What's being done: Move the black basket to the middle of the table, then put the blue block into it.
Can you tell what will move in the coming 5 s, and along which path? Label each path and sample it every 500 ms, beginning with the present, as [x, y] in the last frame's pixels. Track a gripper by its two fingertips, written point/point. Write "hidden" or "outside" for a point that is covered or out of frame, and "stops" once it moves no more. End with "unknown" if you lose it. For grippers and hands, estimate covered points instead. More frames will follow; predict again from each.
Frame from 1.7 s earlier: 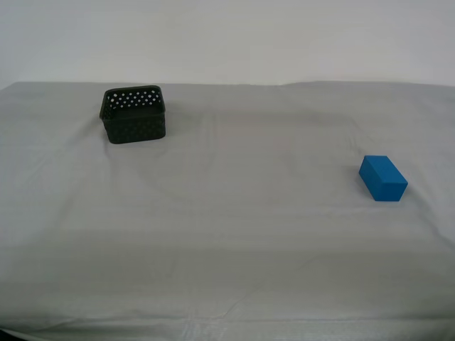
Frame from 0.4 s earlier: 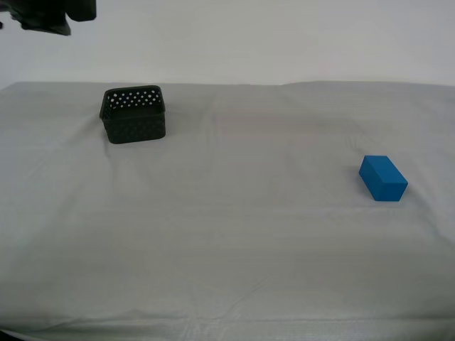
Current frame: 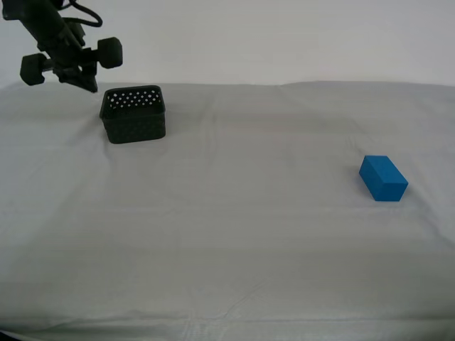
black perforated basket: [133, 114] [133, 114] [133, 114] [133, 114] [148, 113] [178, 116] [201, 134] [223, 151] [236, 161] stops
left gripper: [95, 92]/[97, 91] [94, 98]/[104, 95] [93, 103]/[110, 99] [100, 129]/[117, 124] [120, 121]/[124, 119] [149, 112]/[155, 111] [170, 107]/[188, 104] [191, 101]/[221, 98] [201, 84]/[238, 79] [195, 51]/[233, 45] [193, 44]/[232, 39]
right gripper: outside outside outside outside outside outside outside outside outside [375, 143]/[419, 148] [371, 161]/[412, 162]

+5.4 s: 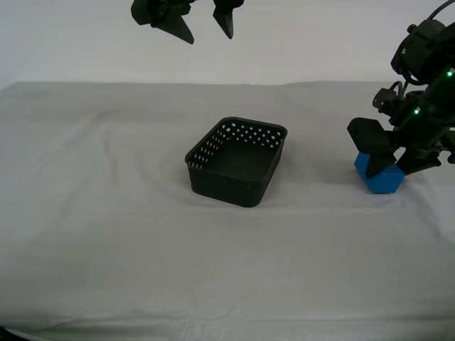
blue block: [379, 171] [320, 126] [240, 89] [233, 85] [243, 139] [247, 162] stops
left gripper: [193, 44]/[231, 39] [157, 48]/[195, 45] [65, 65]/[102, 62] [57, 100]/[95, 98] stops
right gripper: [368, 178]/[405, 175] [310, 135]/[346, 130] [231, 100]/[268, 92] [222, 88]/[257, 82] [219, 90]/[252, 88] stops

